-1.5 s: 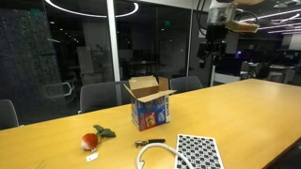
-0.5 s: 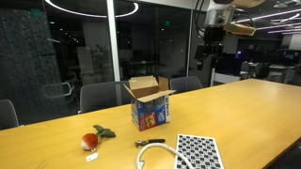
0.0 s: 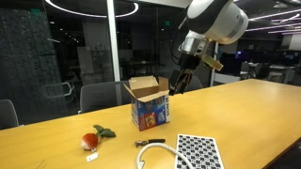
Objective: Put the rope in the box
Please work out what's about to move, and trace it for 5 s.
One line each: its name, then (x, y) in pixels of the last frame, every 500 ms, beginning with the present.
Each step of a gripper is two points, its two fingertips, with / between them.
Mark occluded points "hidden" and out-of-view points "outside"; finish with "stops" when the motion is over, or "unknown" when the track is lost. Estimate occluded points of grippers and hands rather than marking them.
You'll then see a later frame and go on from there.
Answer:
white rope: (165, 159) (165, 159) (165, 159) (165, 159) (165, 159) (165, 159) (165, 159) (165, 155) (165, 150) (165, 146) (169, 115)
gripper: (181, 93)/(172, 95) (175, 130)/(171, 135) (179, 145)/(178, 151) (177, 145)/(176, 150) (172, 145)/(172, 151) (172, 149)/(173, 155) (172, 150)/(173, 156) (174, 155)/(174, 157) (175, 152)/(175, 153) (174, 124)/(173, 125) (174, 87)/(172, 88)

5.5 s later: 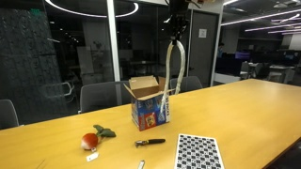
white rope: (173, 74) (171, 64) (165, 63) (161, 71) (158, 84) (155, 97) (154, 104) stops
gripper: (177, 45)/(175, 45) (174, 34)/(172, 35) (167, 32)/(165, 33) (159, 49)/(157, 50) (157, 73)/(156, 73) (157, 87)/(155, 88) (160, 87)/(152, 88) (169, 69)/(156, 70) (176, 42)/(162, 42) (185, 32)/(170, 32) (187, 38)/(171, 39)

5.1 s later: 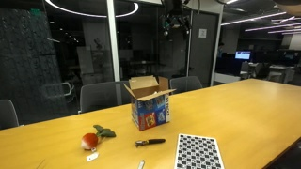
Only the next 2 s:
gripper: (186, 40)/(170, 41) (185, 60)/(169, 62) (191, 83)/(175, 85) (202, 97)/(185, 99) (208, 102)/(190, 105)

